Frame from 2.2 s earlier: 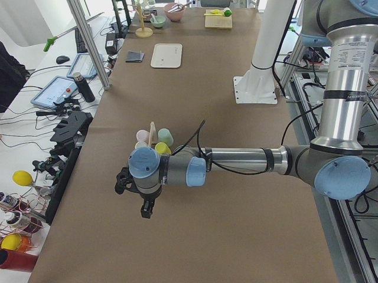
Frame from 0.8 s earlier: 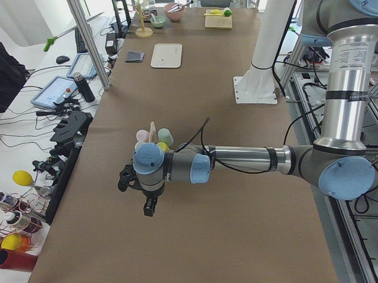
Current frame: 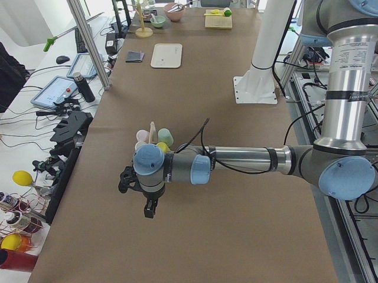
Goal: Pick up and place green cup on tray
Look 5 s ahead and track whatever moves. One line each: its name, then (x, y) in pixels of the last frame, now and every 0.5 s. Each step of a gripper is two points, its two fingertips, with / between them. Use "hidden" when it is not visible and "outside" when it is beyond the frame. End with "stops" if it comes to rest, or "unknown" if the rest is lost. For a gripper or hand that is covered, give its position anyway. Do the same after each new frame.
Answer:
robot's left gripper: (153, 213)/(159, 191) (152, 211)/(159, 189) (152, 201)/(159, 180) (158, 175)/(166, 156) (169, 145)/(177, 129) (181, 132)/(190, 119) (192, 124)/(203, 116) (198, 119)/(211, 116) (190, 119)/(203, 124) (187, 117)/(198, 128) (182, 114)/(190, 129)
robot's right gripper: (192, 5)/outside (192, 6)/(193, 1) (188, 15)/(189, 10) (179, 30)/(180, 25) (171, 38)/(172, 34) (168, 43)/(169, 39) (169, 45)/(169, 41) (168, 46)/(168, 43) stops

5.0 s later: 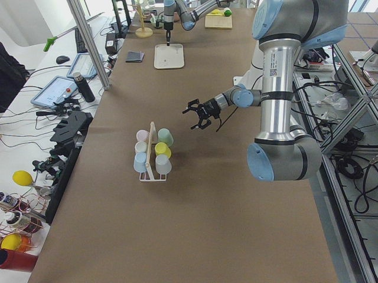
cream rectangular tray: (169, 56) (169, 65) (168, 73) (171, 79) (175, 85) (179, 90) stops
robot's left gripper: (182, 114)/(190, 129) (181, 121)/(187, 134) (174, 121)/(180, 134) (169, 123)/(175, 137) (165, 127)/(171, 140) (163, 127)/(169, 140) (161, 129)/(167, 142) (160, 131)/(166, 144) (159, 133)/(165, 146) stops
robot's right gripper: (168, 46)/(168, 46) (167, 47)/(167, 47) (169, 57)/(169, 57) (174, 72)/(174, 71) (180, 78)/(180, 77) (179, 76)/(179, 76) (179, 74)/(179, 74) (178, 73)/(178, 72) (172, 62)/(174, 58) (171, 45)/(172, 42) (179, 34)/(178, 31)

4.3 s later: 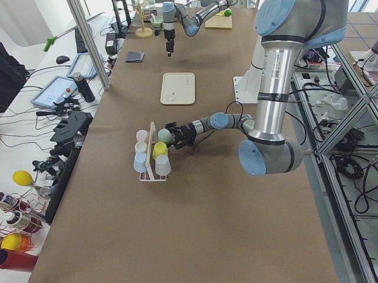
green cup: (166, 137) (165, 135) (164, 133) (164, 130) (164, 127) (166, 120) (168, 112) (172, 108) (174, 102) (175, 95) (175, 88)
robot's left gripper: (159, 134)/(165, 147) (158, 136)/(163, 145) (158, 133)/(162, 143) (157, 128)/(162, 138) (157, 125)/(162, 136) (158, 115)/(162, 126) (161, 109)/(165, 121) (165, 101)/(170, 114) (168, 104)/(175, 113) (169, 106)/(177, 110) (169, 93)/(176, 91)
robot's right gripper: (170, 52)/(172, 48) (175, 38)/(175, 35) (186, 28)/(184, 24) (191, 13)/(188, 9) (198, 8)/(196, 2) (200, 8)/(198, 3) (198, 7)/(197, 2) (194, 6)/(196, 1) (192, 6)/(194, 0) stops

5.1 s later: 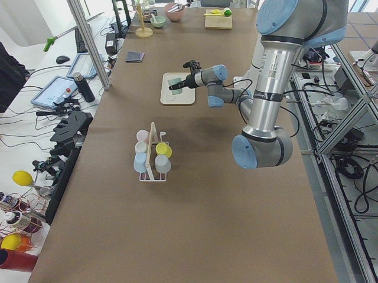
green cup: (175, 86) (175, 74) (174, 68) (174, 74) (174, 77) (173, 79) (173, 81) (173, 82) (173, 82) (175, 84) (176, 85)
robot's left gripper: (170, 88)/(176, 85) (169, 70)/(175, 67) (171, 72)/(178, 68) (170, 75)/(177, 70) (170, 81)/(177, 75) (170, 83)/(177, 78) (170, 86)/(176, 81) (169, 86)/(176, 80) (169, 84)/(176, 78) (170, 84)/(179, 76) (171, 80)/(181, 73)

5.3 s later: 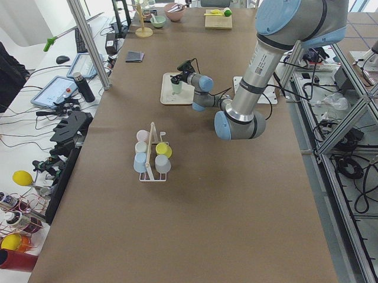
robot's left gripper: (171, 75)/(181, 67) (165, 63)/(175, 55) (155, 60)/(166, 53) (137, 66)/(149, 57) (140, 75)/(150, 65) (138, 103)/(149, 91) (132, 148)/(145, 134) (142, 201)/(154, 181) (152, 223)/(162, 202) stops

